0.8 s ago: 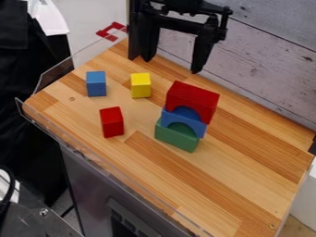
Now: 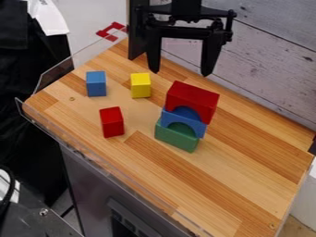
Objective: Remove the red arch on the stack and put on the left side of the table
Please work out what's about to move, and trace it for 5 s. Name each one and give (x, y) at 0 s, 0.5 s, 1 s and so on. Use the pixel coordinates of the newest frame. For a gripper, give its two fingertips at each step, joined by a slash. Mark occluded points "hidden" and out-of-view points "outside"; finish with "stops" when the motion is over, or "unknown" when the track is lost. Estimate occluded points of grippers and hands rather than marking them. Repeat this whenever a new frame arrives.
red arch block: (192, 101) (192, 101) (192, 101) (192, 101) (192, 101) (192, 101) (193, 101) (197, 99) (225, 79) (244, 103) (259, 130)
black robot gripper: (155, 72)/(205, 76) (169, 79)/(215, 75) (177, 85)/(218, 75) (175, 89)/(211, 75) (173, 93)/(204, 76) (172, 99)/(198, 82) (172, 103)/(194, 88) (178, 99)/(194, 86) (205, 79)/(221, 66) (225, 104)/(240, 90) (239, 131)/(254, 116)

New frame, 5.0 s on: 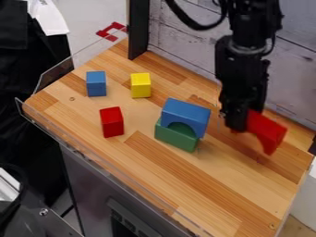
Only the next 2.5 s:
red arch block: (259, 130) (249, 139) (242, 145) stops
black robot gripper: (239, 131)/(254, 116) (231, 140)/(244, 126) (220, 138)/(238, 125) (205, 118)/(235, 109) (191, 98)/(233, 93) (179, 82)/(232, 80)

